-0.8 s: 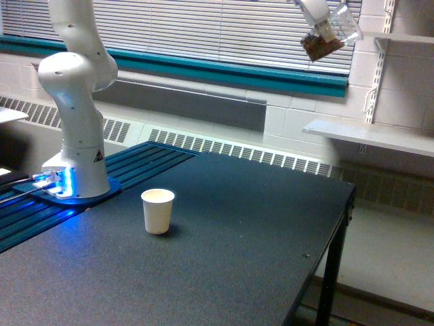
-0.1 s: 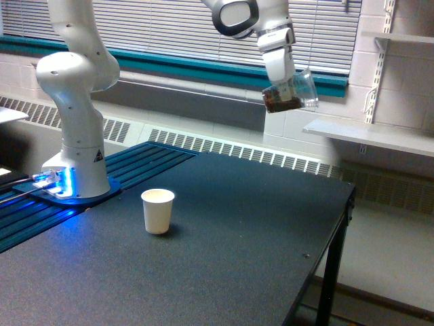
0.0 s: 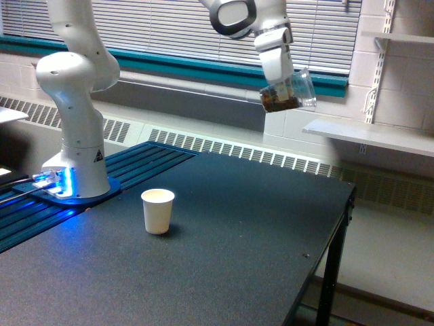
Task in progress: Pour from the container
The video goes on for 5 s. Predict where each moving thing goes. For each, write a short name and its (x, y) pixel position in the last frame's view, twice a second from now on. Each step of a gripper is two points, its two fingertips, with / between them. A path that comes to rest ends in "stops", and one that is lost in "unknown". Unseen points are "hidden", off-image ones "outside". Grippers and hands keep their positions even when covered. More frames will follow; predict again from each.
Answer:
clear plastic cup: (289, 92) (264, 86) (234, 92) (217, 99) (201, 105) (189, 107) (180, 112) (172, 115) (168, 120) (166, 124) (163, 123)
gripper: (287, 96)/(288, 95) (262, 90)/(263, 90) (233, 97)/(235, 96) (216, 99)/(218, 99) (198, 106)/(201, 106) (186, 109)/(189, 109) (176, 114)/(178, 114) (168, 116)/(171, 116) (164, 119)/(167, 119) (162, 124)/(165, 124) (159, 123)/(162, 123)

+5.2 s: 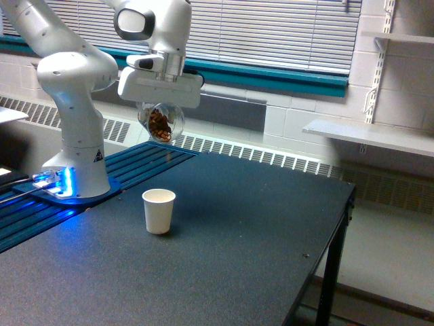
clear plastic cup: (161, 122) (158, 119) (155, 119) (154, 123) (155, 127) (156, 131) (156, 133) (157, 134) (156, 134) (154, 134) (153, 135)
gripper: (157, 121)/(160, 121) (154, 116)/(157, 116) (150, 117)/(154, 117) (149, 122)/(152, 122) (149, 127)/(152, 128) (151, 129)/(154, 130) stops

